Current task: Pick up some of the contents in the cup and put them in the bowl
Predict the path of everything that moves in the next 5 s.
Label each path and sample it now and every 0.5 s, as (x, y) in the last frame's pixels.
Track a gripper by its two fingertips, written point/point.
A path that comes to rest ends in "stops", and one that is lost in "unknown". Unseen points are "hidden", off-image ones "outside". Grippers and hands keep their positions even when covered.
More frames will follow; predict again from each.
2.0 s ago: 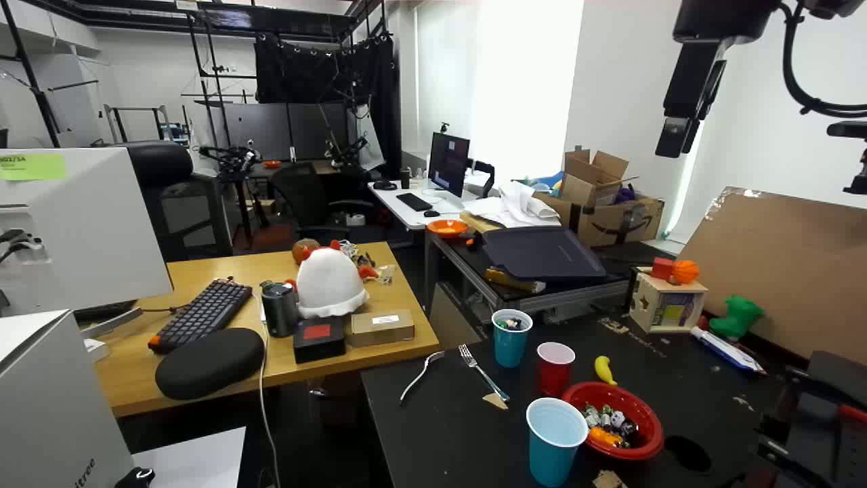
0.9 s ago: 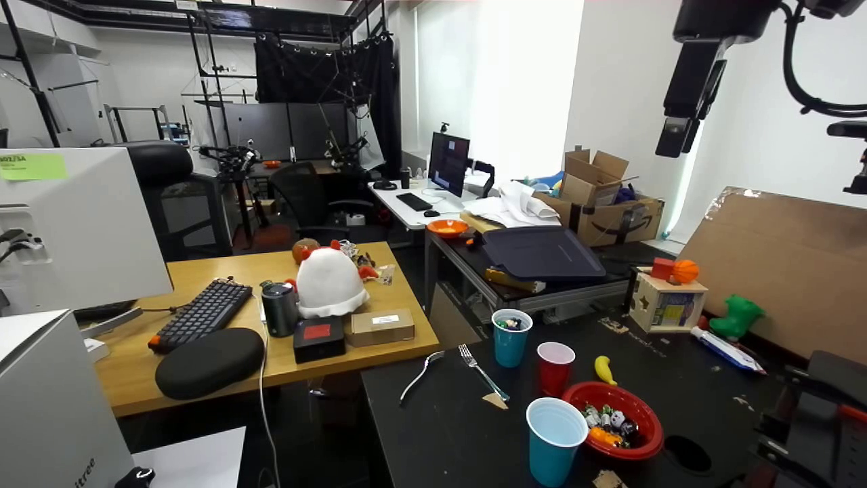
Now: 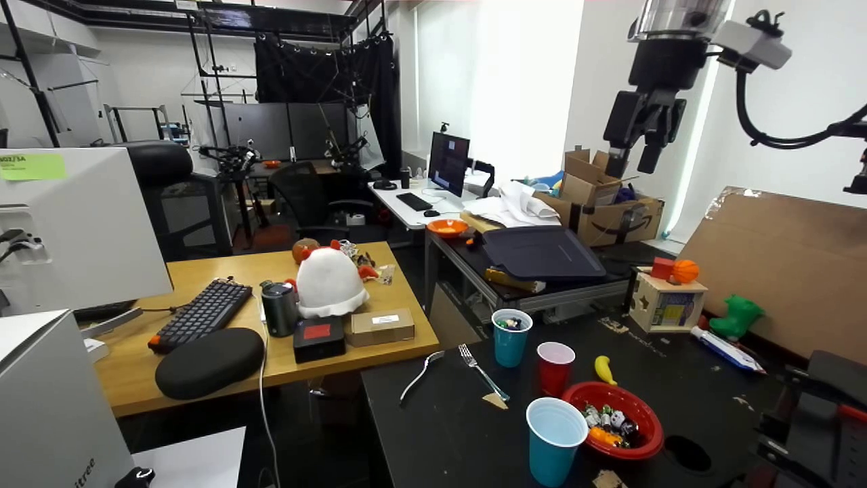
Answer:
gripper: (641, 172)/(612, 176) (594, 190)/(558, 193) (563, 208)/(526, 209) (539, 230)/(503, 229) (533, 256)/(496, 254) (532, 284)/(495, 282) (532, 296)/(496, 289) (529, 301)/(494, 293) (528, 303)/(495, 293) (531, 315)/(498, 305) (533, 321)/(503, 310)

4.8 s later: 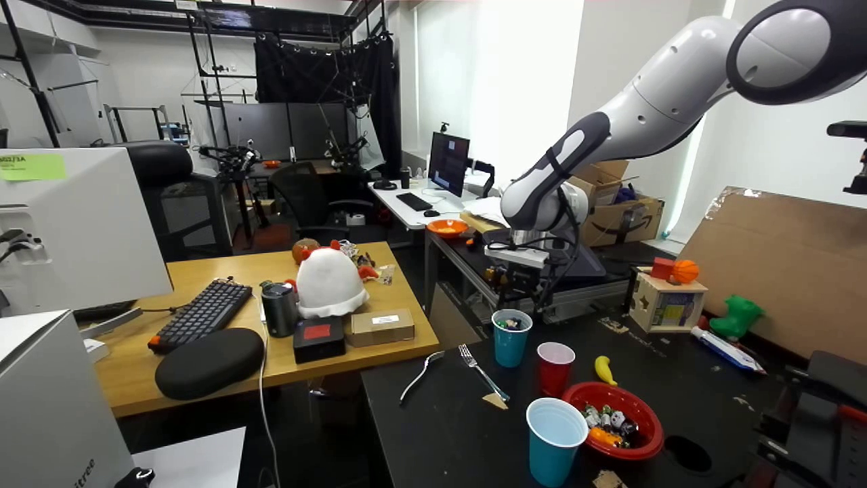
gripper: (534, 320)/(502, 310) (530, 320)/(502, 310) (523, 319)/(502, 312) (523, 320)/(503, 313) (524, 322)/(503, 315) (524, 326)/(504, 319) (522, 327)/(502, 320) (522, 327)/(502, 320) (524, 326)/(505, 320) (522, 326)/(507, 322) (514, 322)/(507, 320)

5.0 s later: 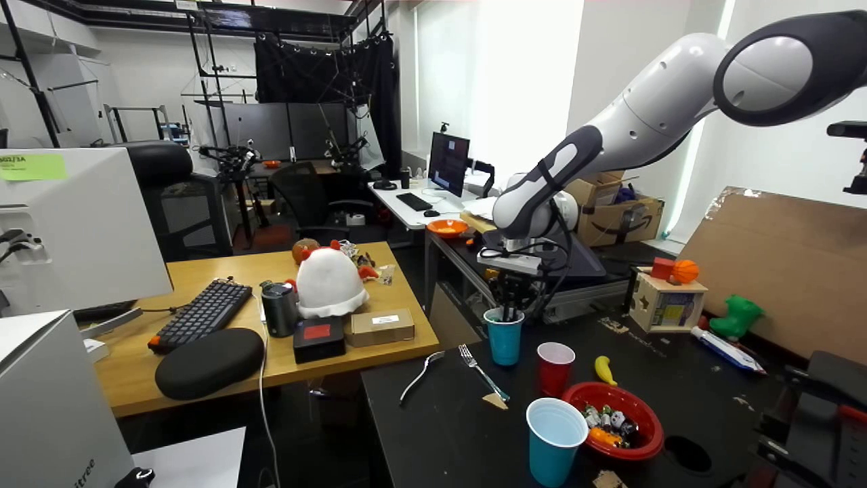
blue plastic cup: (504, 336) (498, 334) (486, 331) stops
beige and purple toy: hidden hidden (489, 324) (493, 317) (494, 294) (500, 281) (529, 299) (576, 331) (606, 351) (606, 376) (597, 403)
green and purple toy: hidden (490, 320) (485, 319) (528, 378) stops
gripper: (514, 322)/(507, 320) (507, 317)/(500, 316) (501, 311)/(493, 310) (509, 305)/(501, 305) (508, 285)/(500, 284) (512, 267)/(504, 265) (541, 285)/(533, 285) (591, 319)/(582, 318) (628, 343)/(617, 342) (631, 344)/(621, 343) (634, 332)/(603, 330)

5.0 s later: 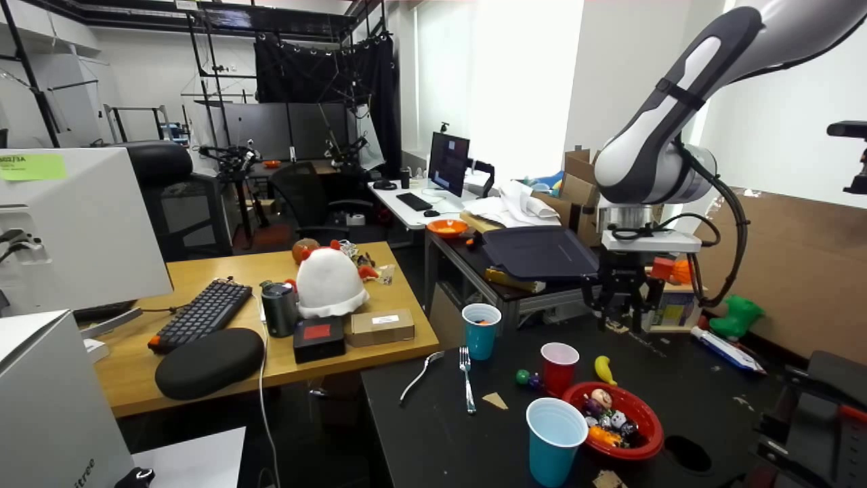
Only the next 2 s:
gripper: (634, 332)/(603, 330) (605, 276)/(561, 269) (597, 251)/(554, 246) (610, 219)/(569, 220) (629, 190)/(599, 195)

